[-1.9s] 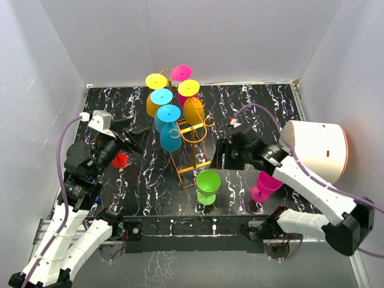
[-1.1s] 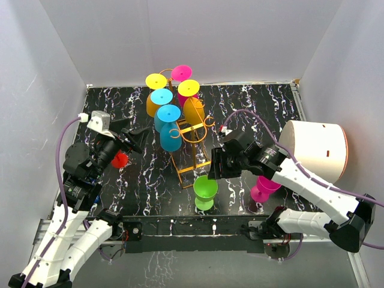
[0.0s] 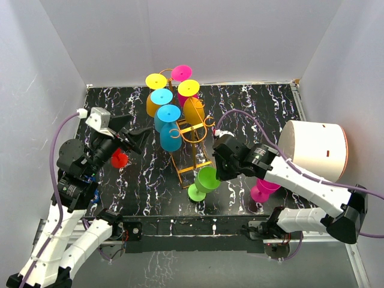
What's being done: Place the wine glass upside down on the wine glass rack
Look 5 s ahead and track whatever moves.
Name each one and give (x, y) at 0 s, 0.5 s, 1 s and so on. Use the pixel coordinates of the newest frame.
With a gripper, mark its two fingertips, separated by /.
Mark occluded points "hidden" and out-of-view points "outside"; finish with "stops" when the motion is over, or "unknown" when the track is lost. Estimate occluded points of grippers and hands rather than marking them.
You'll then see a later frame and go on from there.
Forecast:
green wine glass: (205, 182) (223, 153) (239, 132) (249, 94) (239, 91) (231, 94) (221, 97) (216, 98) (214, 99) (195, 107) (167, 127)
robot's left gripper: (133, 115)/(152, 126) (155, 103)/(169, 115) (179, 81)/(183, 87) (196, 82)/(198, 81) (207, 84)/(207, 76) (214, 87)/(213, 81) (209, 80)/(207, 77) (204, 75)/(203, 74) (203, 75)/(202, 75) (193, 76)/(194, 76) (167, 100)/(169, 101)
robot's right gripper: (217, 177)/(218, 177) (236, 154)/(238, 153) (254, 136)/(256, 137) (264, 103)/(265, 104) (255, 102)/(257, 103) (244, 105)/(245, 105) (238, 109)/(239, 109) (229, 113)/(230, 112) (225, 116)/(231, 115) (235, 125)/(247, 121) (241, 132)/(253, 127)

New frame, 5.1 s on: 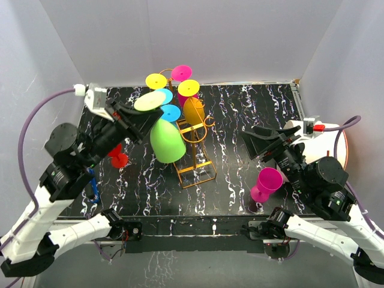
green wine glass: (163, 131) (158, 150) (162, 148) (164, 146) (167, 147) (169, 147) (171, 147) (174, 148) stops
robot's left gripper: (161, 108)/(163, 109) (161, 137)/(162, 139) (168, 134)/(169, 135) (168, 133)/(169, 134) (170, 135)/(172, 136) (174, 134)/(175, 136) (176, 135)/(178, 137) (174, 135)/(180, 140) (161, 140)/(173, 150) (135, 125)/(158, 139) (129, 114)/(155, 125)
robot's right gripper: (240, 131)/(252, 126) (241, 128)/(254, 125) (238, 129)/(251, 127) (235, 128)/(249, 126) (235, 128)/(249, 125) (235, 128)/(249, 125) (235, 128)/(249, 125) (235, 128)/(248, 126) (236, 126)/(250, 125) (252, 139)/(266, 146) (256, 164)/(267, 170)

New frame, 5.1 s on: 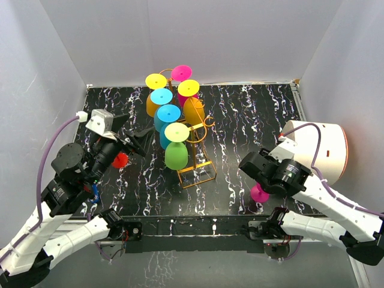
pink wine glass: (266, 184) (264, 180) (259, 173) (260, 151) (271, 115) (272, 92) (265, 84) (254, 86) (246, 85) (238, 84) (234, 89)
robot's left gripper: (130, 115)/(155, 126) (129, 109)/(153, 123) (157, 104)/(175, 123) (191, 90)/(200, 104) (205, 83)/(206, 88) (214, 74)/(215, 69) (233, 86)/(236, 79) (233, 81)/(234, 77) (228, 70)/(228, 68) (224, 63)/(224, 63) (219, 66)/(220, 67)
robot's right gripper: (256, 166)/(267, 172) (258, 171)/(263, 174) (259, 167)/(260, 168) (261, 139)/(262, 140) (284, 105)/(285, 106) (282, 85)/(283, 86) (281, 86)/(281, 86) (270, 89)/(270, 89) (260, 93)/(260, 93) (249, 96)/(250, 96) (245, 108)/(252, 109)

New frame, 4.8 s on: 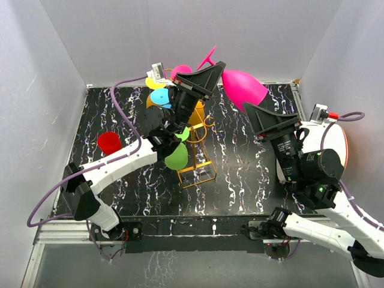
pink wine glass: (237, 83) (229, 101) (221, 118) (222, 120) (229, 117) (235, 107) (225, 104) (228, 96) (214, 106) (211, 110) (206, 110)
robot's left gripper: (223, 63)/(224, 63) (217, 78)/(218, 79) (228, 107)/(229, 110) (229, 113)/(230, 115) (230, 108)/(233, 117) (218, 98)/(228, 117) (184, 105)/(199, 118) (160, 105)/(178, 113) (150, 107)/(168, 113) (120, 118)/(140, 112) (108, 131)/(128, 122)
robot's right gripper: (243, 102)/(247, 103) (239, 118)/(254, 117) (240, 104)/(250, 104) (230, 103)/(237, 108) (232, 102)/(233, 103) (242, 91)/(243, 92) (223, 89)/(224, 90) (227, 79)/(228, 80) (217, 87)/(217, 88) (212, 93)/(213, 94) (207, 93)/(208, 94)

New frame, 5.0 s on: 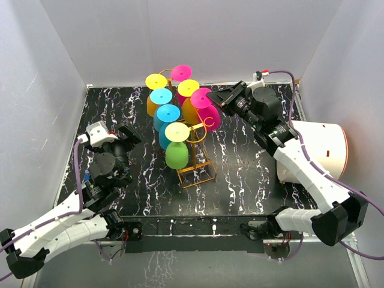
pink wine glass: (206, 110) (204, 112) (201, 117) stops
red wine glass: (113, 149) hidden (113, 149) (113, 149) (113, 149) (114, 149) (112, 123) (108, 90) (116, 60) (155, 52) (196, 63)
robot's left gripper: (108, 130)/(128, 121) (106, 136)/(125, 125) (103, 139)/(122, 128) (98, 140)/(116, 127) (85, 145)/(101, 135) (97, 148)/(103, 144) (102, 144)/(103, 143) (90, 105)/(91, 105) (96, 60)/(97, 60) (141, 48)/(142, 48) (182, 57)/(182, 57)
robot's right gripper: (208, 93)/(208, 94) (206, 94)/(206, 95) (204, 97)/(205, 99) (202, 97)/(210, 105) (217, 90)/(225, 98) (221, 89)/(230, 96) (222, 89)/(231, 96) (207, 81)/(214, 86) (207, 75)/(210, 78) (214, 77)/(216, 81) (220, 79)/(218, 87)

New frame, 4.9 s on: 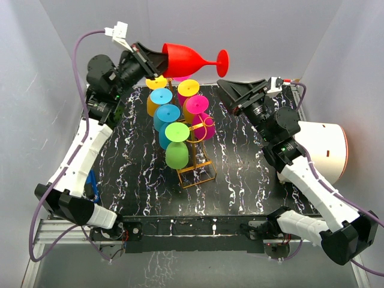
red wine glass: (191, 61) (224, 76) (228, 83) (229, 85) (230, 85) (244, 86) (239, 95) (233, 105) (227, 115) stops
robot's left gripper: (176, 56)/(177, 56) (210, 68)/(210, 69) (213, 75)/(214, 75) (213, 76)/(213, 77) (203, 77)/(210, 83) (188, 81)/(199, 90) (199, 83)/(207, 84) (209, 86)/(213, 81) (212, 93)/(213, 88) (216, 96)/(217, 93) (221, 98)/(221, 98)
robot's right gripper: (219, 80)/(217, 88) (240, 74)/(235, 82) (242, 78)/(238, 85) (239, 79)/(238, 81) (244, 76)/(243, 78) (259, 72)/(259, 74) (249, 81)/(251, 81) (234, 98)/(236, 96) (224, 104)/(227, 102) (223, 106)/(225, 104) (223, 107)/(225, 105)

